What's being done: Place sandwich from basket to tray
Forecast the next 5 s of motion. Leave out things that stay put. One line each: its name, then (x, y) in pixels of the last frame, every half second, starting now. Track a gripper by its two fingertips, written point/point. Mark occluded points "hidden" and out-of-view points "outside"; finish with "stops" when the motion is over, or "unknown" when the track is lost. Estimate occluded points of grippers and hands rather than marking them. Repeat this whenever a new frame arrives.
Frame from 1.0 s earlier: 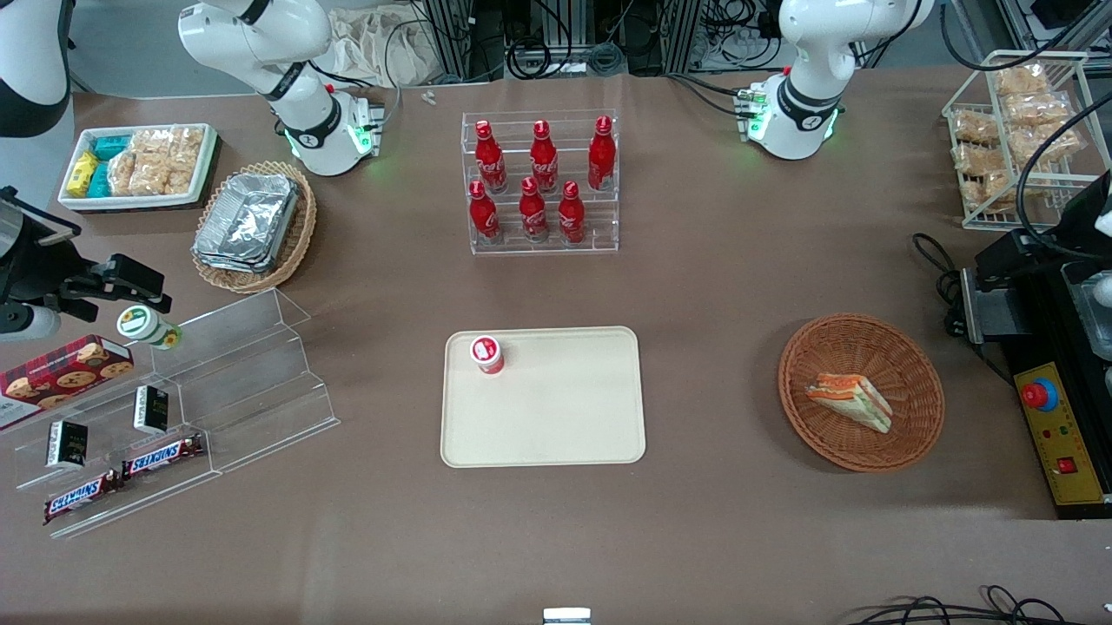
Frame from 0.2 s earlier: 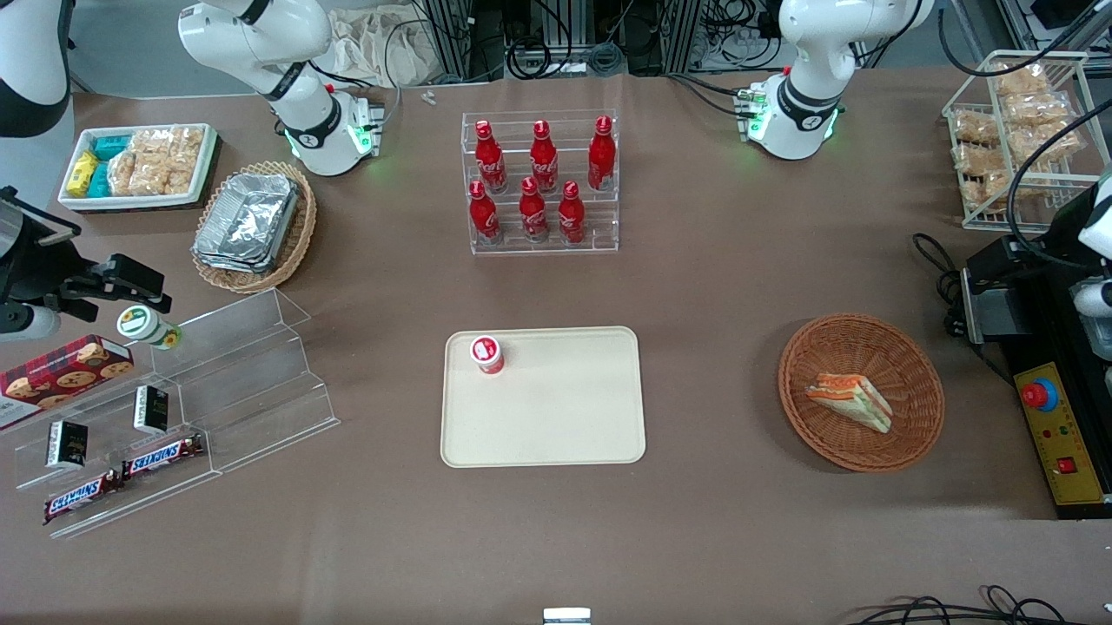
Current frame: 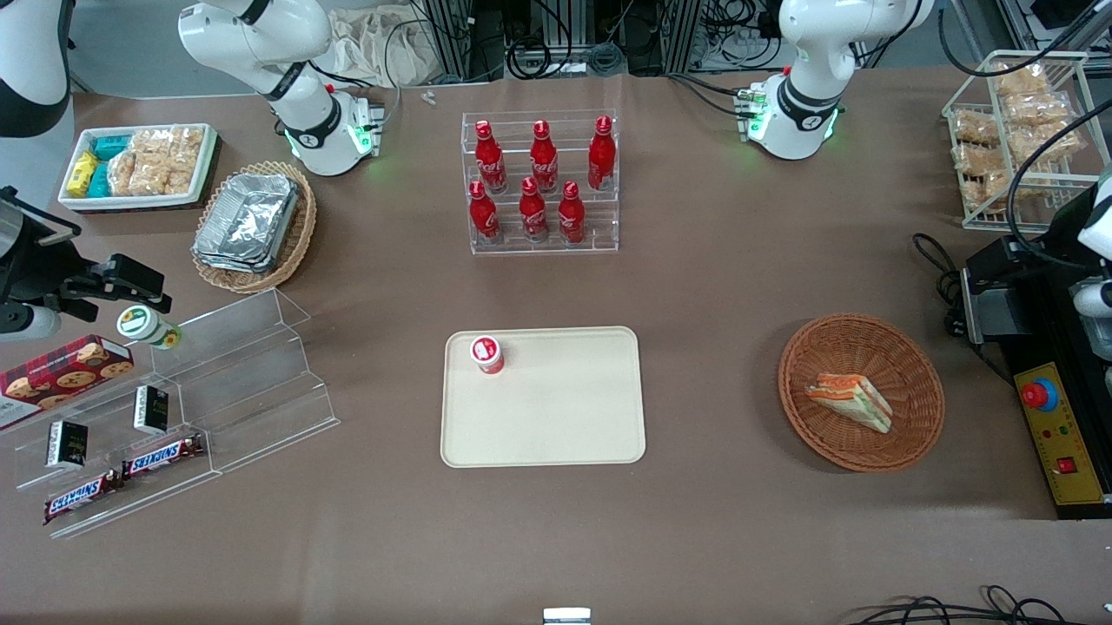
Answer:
wrapped triangular sandwich: (851, 401) (851, 401) (851, 401) (851, 401) (851, 401) (851, 401) (851, 401) (862, 393) (848, 356) (775, 345) (694, 338)
gripper: (971, 290)/(1048, 285) (956, 291)/(1030, 286) (911, 318)/(975, 314) (890, 361)/(936, 338) (866, 403)/(892, 364) (856, 414)/(876, 374) (859, 409)/(870, 386) (873, 404)/(876, 396) (870, 366)/(874, 358) (753, 332)/(760, 326) (681, 329)/(688, 326)

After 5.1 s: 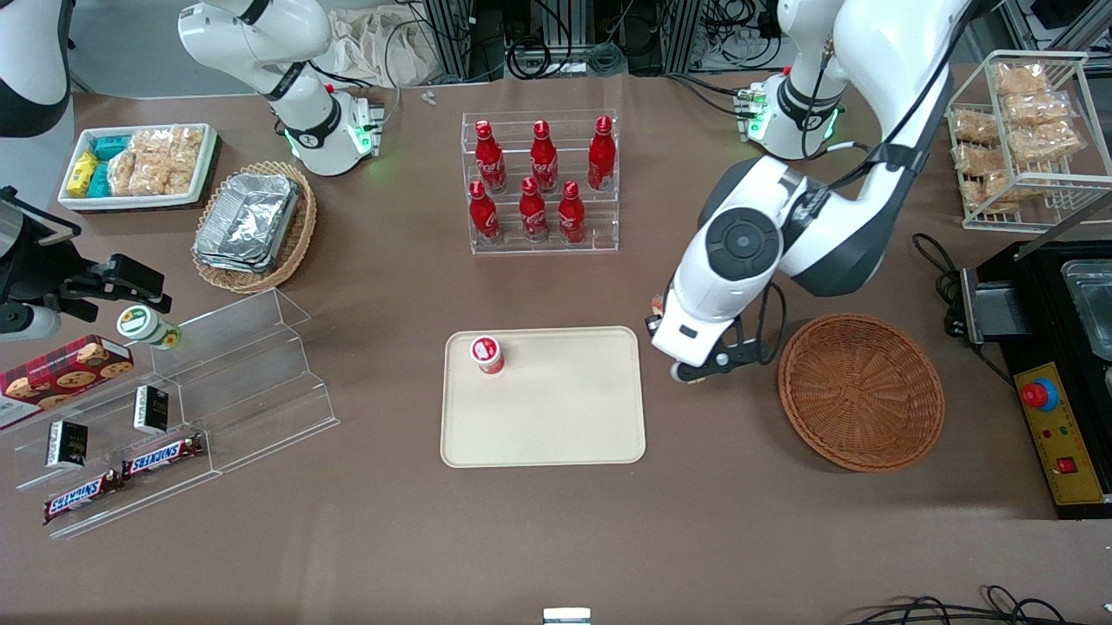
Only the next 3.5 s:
wrapped triangular sandwich: (681, 337) (643, 368) (616, 381) stops
gripper: (677, 334)/(685, 331) (634, 357)/(643, 358) (610, 370)/(617, 371) (604, 373)/(624, 375) (630, 366)/(682, 372) (739, 318)/(801, 334) (850, 294)/(921, 307) (904, 292)/(978, 291)

